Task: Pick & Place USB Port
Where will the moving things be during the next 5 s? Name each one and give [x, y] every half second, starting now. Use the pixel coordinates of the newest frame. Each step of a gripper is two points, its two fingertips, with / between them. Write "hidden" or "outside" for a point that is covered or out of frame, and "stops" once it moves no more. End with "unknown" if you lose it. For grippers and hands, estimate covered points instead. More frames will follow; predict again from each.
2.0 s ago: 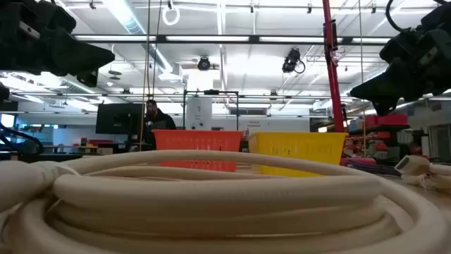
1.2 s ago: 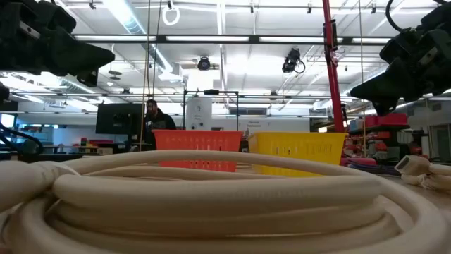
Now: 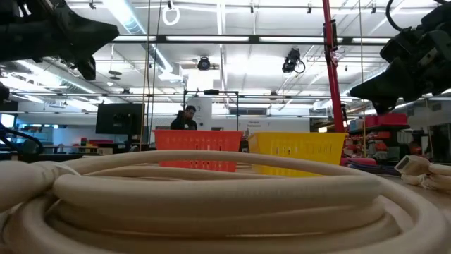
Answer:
robot's left gripper: [120, 34]/[118, 30] [123, 43]/[122, 39] [123, 49]/[123, 45] [122, 26]/[123, 23] [139, 17]/[140, 15] [156, 19]/[157, 17] [159, 17]/[159, 15] [161, 14]/[162, 12] [162, 14]/[163, 12] stops
robot's right gripper: [351, 93]/[350, 94] [340, 52]/[339, 54] [345, 41]/[345, 44] outside [267, 9]/[268, 15] [241, 43]/[246, 54] [212, 38]/[216, 53] [209, 45]/[212, 58] [233, 91]/[237, 94] [252, 119]/[255, 120] [246, 134]/[248, 135]

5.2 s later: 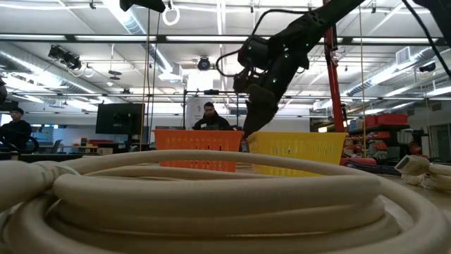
coiled white cable: [238, 168] [238, 168] [238, 168] [238, 168] [237, 164] [234, 137] [235, 90] [257, 79] [285, 81] [306, 80] [309, 91]
robot's left gripper: [164, 11]/[165, 9] [164, 11]/[165, 9] [164, 10]/[165, 8] [164, 10]/[165, 8] [164, 10]/[165, 8] [164, 10]/[165, 8] [164, 12]/[165, 10] [163, 14]/[164, 13] [165, 11]/[165, 9] [166, 7]/[167, 4] outside
robot's right gripper: [241, 138]/[244, 139] [234, 145]/[237, 146] [236, 151]/[239, 152] [236, 163]/[240, 164] [232, 160]/[232, 160] [218, 126]/[218, 126] [224, 66]/[224, 67] [244, 49]/[244, 50] [269, 50]/[269, 52] [298, 48]/[298, 49] [306, 54]/[306, 56]

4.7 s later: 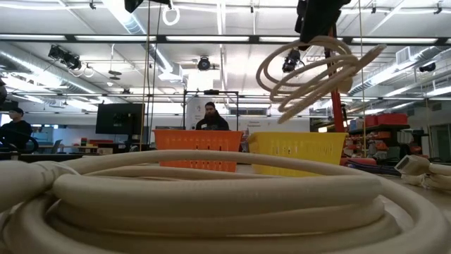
coiled white cable: [311, 78] [308, 99] [303, 116] [295, 133] [298, 135] [321, 131] [323, 131] [323, 131] [314, 132] [310, 133] [310, 133]
yellow plastic basket: [297, 155] [297, 155] [297, 155] [295, 155] [295, 155] [319, 153] [321, 153] [321, 153] [311, 154] [307, 154] [307, 154]
orange plastic basket: [198, 151] [198, 151] [198, 151] [198, 151] [198, 151] [186, 151] stops
robot's left gripper: [170, 3]/outside outside stops
robot's right gripper: [304, 45]/[303, 46] [299, 73]/[299, 73] [294, 99]/[294, 99] [282, 97]/[281, 100] [284, 99]/[283, 103] [376, 98]/[368, 107] [378, 75]/[373, 83] outside [437, 138]/[427, 145] [336, 129]/[333, 134] [435, 144]/[425, 150]

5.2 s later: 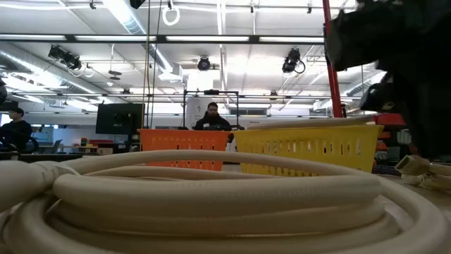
coiled white cable: [310, 133] [291, 134] [279, 135] [276, 135] [272, 135] stops
bundled purple cable: [377, 170] [377, 170] [377, 170] [377, 170] [377, 170] [377, 170] [377, 170] [377, 170] [377, 170] [377, 170] [361, 143]
yellow plastic basket: [307, 154] [287, 154] [273, 155] [270, 155] [266, 155] stops
orange plastic basket: [184, 151] [172, 151] [164, 151] stops
robot's left gripper: outside outside outside outside [120, 46]/[120, 43] [96, 96]/[96, 93] [140, 80]/[140, 76] [149, 72]/[149, 68] [152, 71]/[152, 67] [157, 68]/[157, 63] [157, 68]/[157, 63]
robot's right gripper: [431, 161]/[423, 164] [341, 149]/[339, 152] [282, 134]/[282, 137] [248, 113]/[249, 118] [208, 22]/[209, 30] [289, 42]/[289, 47] [406, 123]/[405, 125] [399, 151]/[400, 151] [382, 148]/[387, 149] [387, 174]/[395, 175] [397, 181]/[398, 181]

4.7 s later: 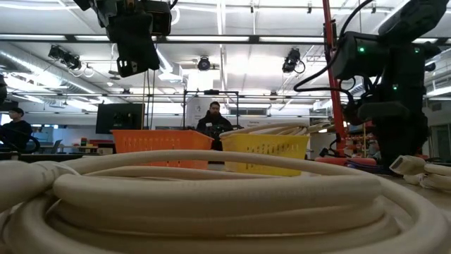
bundled purple cable: [377, 170] [350, 124] [324, 79] [288, 50] [237, 47] [196, 67] [180, 81] [171, 83] [162, 92] [166, 107] [159, 123]
robot's left gripper: [157, 68]/[157, 63] [157, 68]/[157, 63] [176, 62]/[177, 58] [195, 54]/[196, 50] [204, 4]/[204, 0] stops
robot's right gripper: [390, 180]/[398, 181] [398, 181]/[398, 181] [349, 110]/[349, 110] [287, 25]/[287, 26] [231, 51]/[231, 52] [193, 73]/[194, 74] [161, 70]/[161, 70] [167, 85]/[167, 86] [157, 95]/[157, 96] [155, 110]/[158, 114] [159, 115]/[165, 122]

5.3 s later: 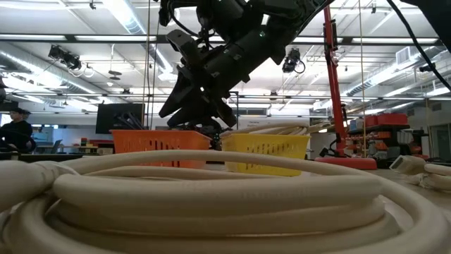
robot's left gripper: [201, 3]/[201, 0] [193, 18]/[193, 15] [119, 71]/[120, 69] [83, 110]/[84, 107] [93, 131]/[89, 128] [82, 149]/[75, 148] [103, 156]/[97, 156] [115, 144]/[109, 143] [117, 148]/[112, 146] [113, 159]/[108, 157] [122, 165]/[117, 164]
robot's right gripper: [160, 116]/[167, 124] [171, 86]/[176, 95] [228, 42]/[232, 48] [251, 28]/[255, 34] stops

